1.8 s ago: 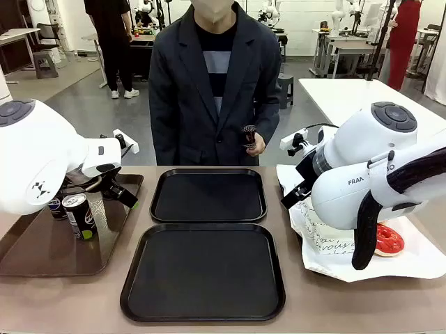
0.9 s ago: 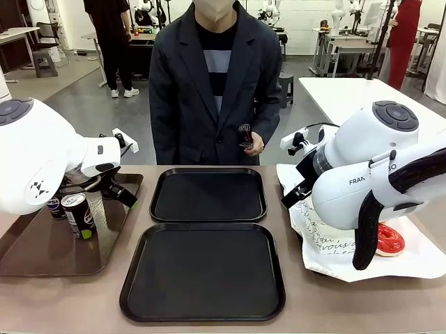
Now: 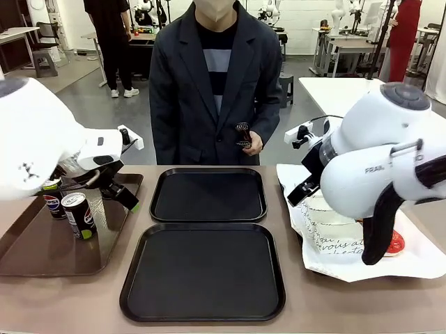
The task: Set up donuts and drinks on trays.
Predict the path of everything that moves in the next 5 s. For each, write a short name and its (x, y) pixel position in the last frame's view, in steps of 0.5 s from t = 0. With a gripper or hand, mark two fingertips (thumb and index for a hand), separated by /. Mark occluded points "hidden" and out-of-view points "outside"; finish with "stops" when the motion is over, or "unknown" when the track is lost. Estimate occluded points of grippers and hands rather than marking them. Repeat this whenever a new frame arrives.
chocolate donut with sprinkles: hidden (357, 189) (357, 189) (357, 189) (357, 189) (357, 189) (357, 189) (357, 189) (356, 186) (350, 171) (344, 157)
metal tongs: (244, 135) (244, 135) (244, 136) (246, 136) (253, 135) (260, 134) (283, 136) (335, 141) (381, 148) (365, 147) (348, 145)
hand on the right: (249, 135)/(243, 149) (249, 135)/(243, 149) (250, 135)/(244, 150) (252, 136)/(246, 150) (260, 135)/(255, 149) (268, 135)/(264, 148) (290, 132)/(290, 146) (338, 133)/(347, 146) (380, 142)/(391, 154) (361, 142)/(369, 152) (342, 141)/(347, 151)
robot's left gripper: (135, 209)/(114, 192) (112, 209)/(90, 192) (110, 206)/(88, 191) (65, 149)/(52, 165) (10, 175)/(2, 202) outside outside outside outside outside outside
robot's right gripper: (315, 186)/(291, 202) (352, 191)/(324, 209) (354, 192)/(325, 209) (396, 198)/(378, 186) outside/(444, 213) outside stops

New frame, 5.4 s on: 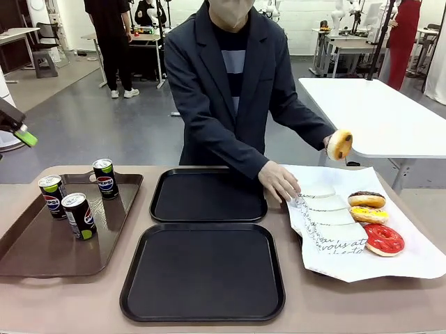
black Pepsi can: (79, 216) (79, 216) (79, 216) (79, 216) (79, 216) (79, 216) (79, 216) (79, 215) (78, 213) (71, 206) (46, 188)
chocolate donut with sprinkles: (339, 145) (303, 127) (241, 131) (213, 146) (213, 157) (213, 168) (242, 261) (248, 279) stops
white paper box with lettering: (315, 194) (268, 176) (220, 162) (210, 166) (212, 175) (215, 184) (241, 268) (247, 285) stops
metal tongs: (335, 144) (308, 134) (269, 136) (252, 137) (254, 131) (256, 124) (255, 124) (252, 125) (248, 125) (246, 125) (253, 126)
hand on the left: (298, 183)/(300, 193) (251, 165)/(254, 175) (206, 148)/(206, 158) (197, 150)/(195, 161) (196, 158)/(196, 171) (195, 166)/(196, 180) (222, 250)/(219, 272) outside outside outside outside
hand on the right: (326, 140)/(330, 150) (310, 131)/(311, 144) (273, 131)/(274, 143) (253, 135)/(254, 145) (254, 134)/(252, 144) (254, 132)/(251, 143) (249, 126)/(250, 140) (245, 124)/(245, 140) (242, 123)/(240, 140) (240, 123)/(237, 141) (248, 125)/(247, 143)
robot's left gripper: (32, 145)/(1, 160) (63, 176)/(25, 179) (87, 201)/(49, 199) (88, 200)/(50, 199) (89, 199)/(52, 197) (91, 207)/(55, 205) (92, 206)/(56, 206) (84, 209)/(73, 209) (83, 209)/(75, 210) (86, 199)/(64, 199) (59, 178)/(32, 178)

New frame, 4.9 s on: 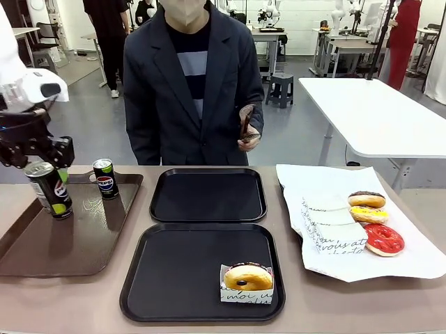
black Pepsi can: (48, 188) (49, 191) (85, 211) (145, 249) (174, 272) (177, 263) stops
chocolate glazed donut: (366, 200) (366, 200) (366, 200) (367, 199) (365, 186) (350, 139) (338, 136) (327, 132) (288, 128) (231, 134) (205, 147)
white paper box with lettering: (325, 208) (325, 208) (325, 208) (325, 208) (325, 208) (325, 208) (311, 197) (298, 186) (232, 168) (203, 161) (205, 160)
metal tongs: (248, 125) (296, 134) (361, 151) (403, 167) (394, 163) (352, 141) (337, 142) (323, 142) (293, 140) (257, 138) (240, 139)
hand on the left: outside outside outside outside outside (209, 141)/(207, 148) (242, 154)/(242, 165) (275, 168)/(277, 182) (221, 154)/(220, 170) (191, 146)/(189, 158) (192, 146)/(192, 154)
hand on the right: (244, 126)/(239, 142) (297, 128)/(300, 143) (366, 143)/(371, 155) (403, 159)/(407, 174) (394, 156)/(398, 170) (351, 140)/(355, 152) (336, 142)/(338, 152) (321, 144)/(320, 152) (296, 141)/(293, 152) (262, 136)/(260, 146) (245, 135)/(245, 144)
robot's left gripper: (64, 180)/(38, 179) (65, 184)/(39, 183) (97, 191)/(73, 190) (164, 250)/(142, 244) (188, 266)/(168, 257) (190, 258)/(170, 249) (194, 251)/(167, 239) (187, 228)/(153, 216) (131, 212)/(96, 199) (88, 211)/(51, 202) (90, 213)/(53, 203)

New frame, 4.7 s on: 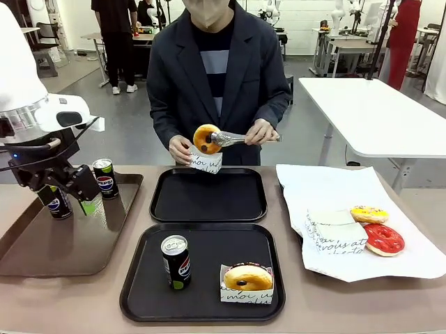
chocolate glazed donut: (208, 139) (203, 152) (221, 164) (237, 192) (241, 198) stops
white paper box with lettering: (205, 160) (206, 161) (222, 175) (239, 199) (242, 204) stops
metal tongs: (243, 138) (238, 140) (255, 127) (261, 125) (256, 123) (246, 123) (238, 123) (258, 128) (317, 144) (371, 180) (376, 190)
hand on the left: (192, 145)/(192, 154) (192, 146)/(192, 154) (206, 163)/(210, 171) (221, 187)/(225, 199) (193, 158)/(191, 165) outside outside outside outside outside outside
hand on the right: (247, 135)/(247, 143) (244, 135)/(245, 145) (250, 126)/(250, 141) (253, 124)/(254, 140) (249, 123)/(248, 140) (239, 122)/(237, 140) (233, 121)/(230, 140) (252, 125)/(250, 143) (306, 137)/(311, 151) (360, 166)/(377, 178) (368, 179)/(387, 187)
robot's left gripper: (89, 212)/(52, 203) (90, 211)/(53, 202) (69, 164)/(31, 165) (62, 160)/(27, 161) (60, 157)/(23, 158) (58, 167)/(25, 167) (61, 177)/(29, 177) (65, 181)/(33, 181) (69, 185)/(38, 185) (70, 189)/(39, 189) (65, 196)/(45, 196)

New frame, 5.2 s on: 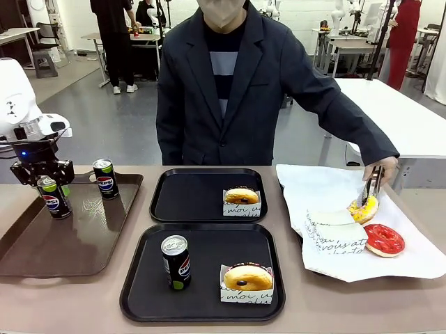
black Pepsi can: (54, 197) (39, 177) (27, 162) (40, 163) (73, 162) (112, 175) (115, 181) (101, 182) (83, 182) (67, 181) (51, 177)
yellow glazed donut: (363, 209) (343, 176) (326, 146) (323, 137) (322, 133) (268, 124) (220, 131) (221, 163) (233, 199) (240, 226) (240, 238)
white paper box with lettering: (331, 223) (331, 223) (331, 223) (326, 216) (313, 198) (235, 166) (210, 155) (219, 180) (233, 214) (241, 237) (240, 245)
metal tongs: (371, 187) (339, 165) (313, 146) (309, 141) (309, 138) (272, 129) (247, 132) (250, 128) (259, 121) (265, 117) (266, 116)
hand on the left: outside outside (233, 145)/(234, 154) (300, 171)/(302, 182) (299, 177)/(298, 192) (222, 152)/(223, 164) (197, 144)/(199, 153) (204, 166)/(207, 178) (215, 194)/(218, 209) (219, 204)/(220, 220) (210, 187)/(208, 198)
hand on the right: (364, 179)/(380, 185) (334, 158)/(341, 167) (308, 140)/(307, 151) (304, 134)/(302, 147) (304, 131)/(301, 145) (277, 129)/(273, 140) (251, 132)/(249, 139) (250, 128)/(249, 138) (255, 123)/(254, 136) (259, 119)/(257, 135) (259, 118)/(257, 135)
robot's left gripper: (62, 195)/(49, 196) (59, 178)/(39, 179) (38, 158)/(15, 159) (42, 160)/(19, 161) (82, 158)/(62, 157) (129, 175)/(111, 172) (123, 178)/(106, 176) (136, 174)/(119, 172) (162, 182)/(146, 178) (60, 179)/(44, 171) (61, 176)/(44, 169)

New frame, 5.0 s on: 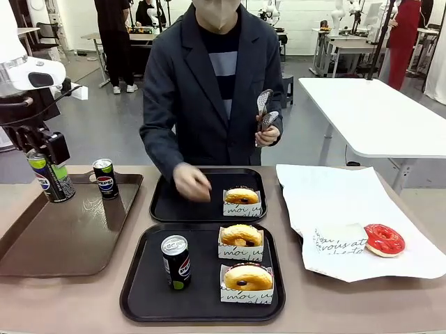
black Pepsi can: (51, 177) (50, 177) (50, 177) (83, 183) (98, 185) (103, 185) (106, 186) (95, 183) (77, 180) (46, 180) (51, 181)
red glazed donut: (383, 240) (383, 240) (383, 240) (383, 240) (383, 240) (383, 240) (383, 240) (383, 240) (383, 240) (382, 238) (378, 230)
white paper box with lettering: (340, 239) (340, 239) (340, 239) (340, 239) (340, 239) (340, 238) (338, 234) (294, 202) (221, 151) (196, 129) (200, 130)
metal tongs: (266, 116) (259, 116) (247, 114) (250, 115) (267, 118) (285, 120) (295, 121) (314, 141) (340, 172) (367, 199) (366, 200)
hand on the left: (210, 187)/(208, 198) outside outside outside (224, 138)/(220, 144) (272, 157)/(268, 165) (314, 206)/(311, 215) (286, 195)/(285, 204) (212, 143)/(212, 154) (185, 121)/(186, 132) (189, 122)/(190, 133)
hand on the right: (259, 118)/(257, 135) (252, 118)/(249, 136) (240, 115)/(238, 133) (243, 116)/(242, 134) (259, 119)/(257, 136) (276, 120)/(274, 137) (284, 120)/(284, 136) (300, 136)/(305, 147) (320, 161)/(334, 166) (339, 180)/(361, 182) (341, 184)/(362, 189)
robot's left gripper: (61, 176)/(44, 169) (60, 177)/(44, 170) (61, 178)/(45, 170) (90, 184)/(75, 176) (111, 186)/(96, 178) (111, 187)/(97, 179) (111, 188)/(97, 179) (126, 185)/(113, 176) (119, 182)/(106, 173) (52, 181)/(41, 173) (59, 182)/(48, 175)

